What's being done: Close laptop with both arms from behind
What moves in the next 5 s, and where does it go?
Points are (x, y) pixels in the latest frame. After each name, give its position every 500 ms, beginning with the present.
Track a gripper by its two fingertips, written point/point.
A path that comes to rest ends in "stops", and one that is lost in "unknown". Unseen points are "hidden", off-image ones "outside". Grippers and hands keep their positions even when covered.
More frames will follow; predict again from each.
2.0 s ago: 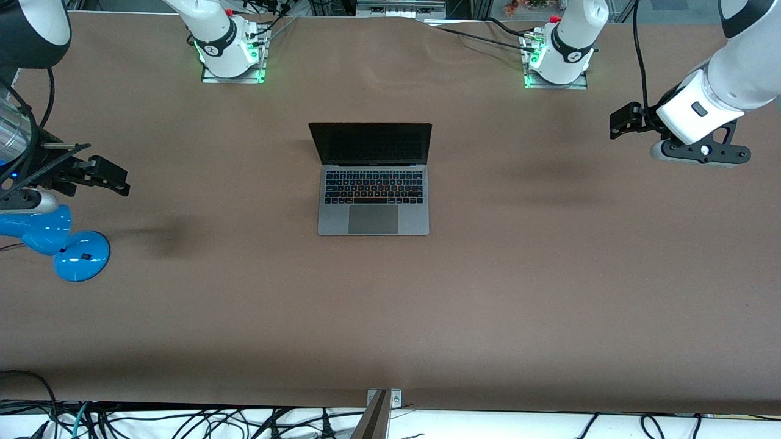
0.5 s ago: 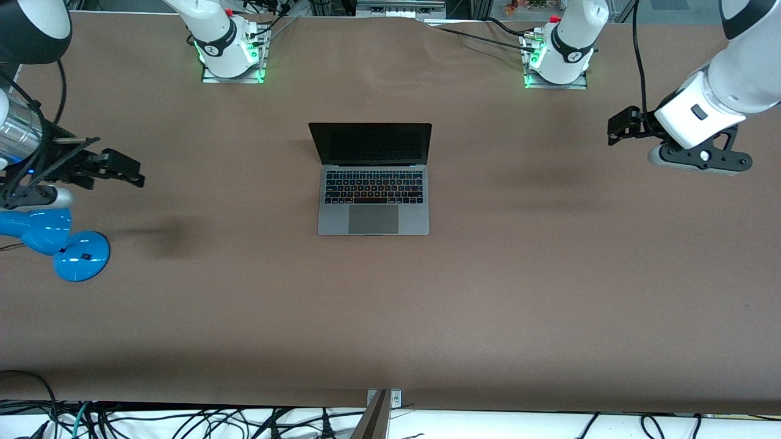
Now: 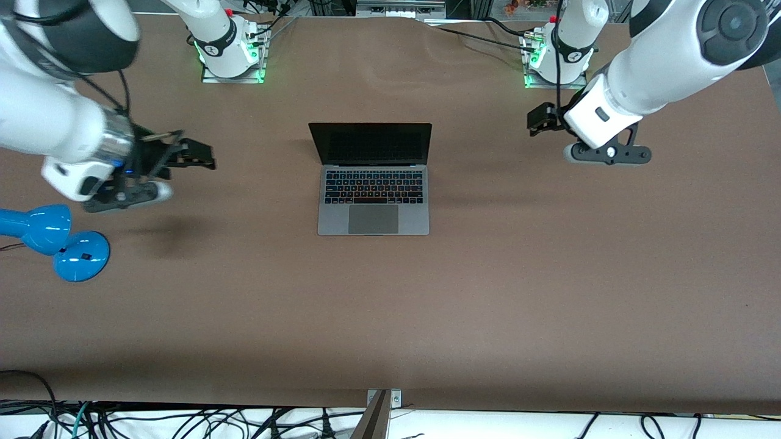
grey laptop: (372, 178) (372, 178) (372, 178) (372, 178) (372, 178) (372, 180) (372, 183) (372, 187) (372, 190) (372, 196) (372, 200)
robot's left gripper: (533, 132)/(577, 135) (475, 133)/(517, 133) (423, 120)/(463, 117) (404, 105)/(436, 100) (414, 112)/(418, 111) (413, 123)/(413, 123) (412, 127)/(412, 126) (410, 133)/(410, 133) (408, 140)/(408, 140) (406, 152)/(406, 152) (404, 162)/(405, 162)
robot's right gripper: (171, 175)/(213, 165) (246, 164)/(284, 149) (298, 146)/(327, 139) (325, 131)/(330, 130) (321, 116)/(323, 116) (323, 119)/(323, 119) (324, 123)/(324, 123) (326, 128)/(327, 128) (328, 138)/(329, 138) (327, 151)/(328, 151) (328, 162)/(329, 162)

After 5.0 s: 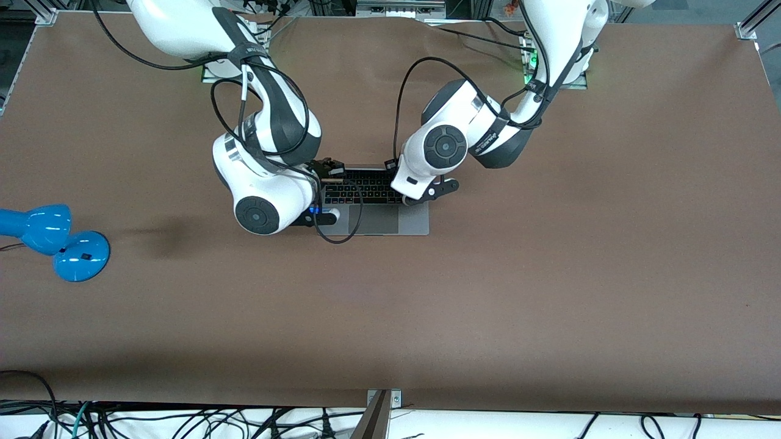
robot's left gripper: (404, 162)/(405, 162) (403, 172)/(404, 172) (406, 182)/(406, 182) (410, 191)/(410, 191) (411, 199)/(412, 199) (413, 206)/(414, 206) (412, 209)/(413, 209) (412, 210)/(413, 210) (410, 214)/(415, 213) (420, 213)/(450, 206) (468, 195)/(509, 192)
robot's right gripper: (328, 161)/(329, 161) (327, 173)/(329, 173) (326, 184)/(327, 184) (327, 195)/(328, 195) (326, 206)/(327, 205) (323, 215)/(324, 214) (321, 223)/(321, 223) (322, 226)/(323, 225) (313, 229)/(330, 227) (272, 230)/(309, 223) (207, 205)/(252, 199)

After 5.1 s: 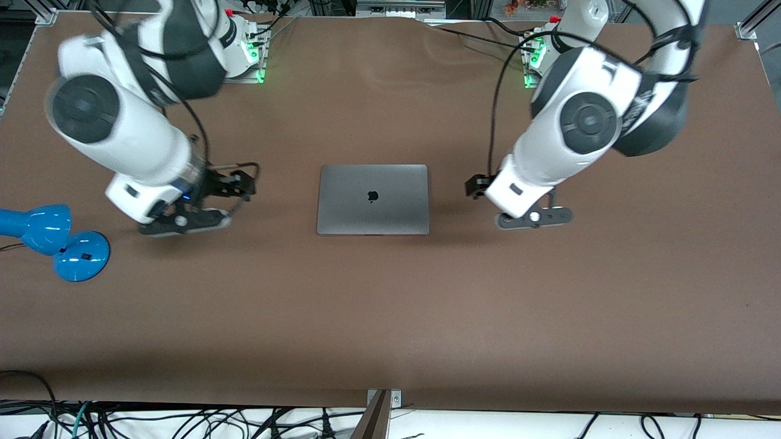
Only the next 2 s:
robot's left gripper: (476, 195)/(518, 192) (567, 182)/(616, 182) (600, 149)/(653, 151) (617, 131)/(671, 133) (608, 130)/(662, 133)
robot's right gripper: (199, 202)/(244, 197) (129, 182)/(176, 177) (84, 163)/(131, 163) (74, 138)/(121, 139) (73, 125)/(121, 127)

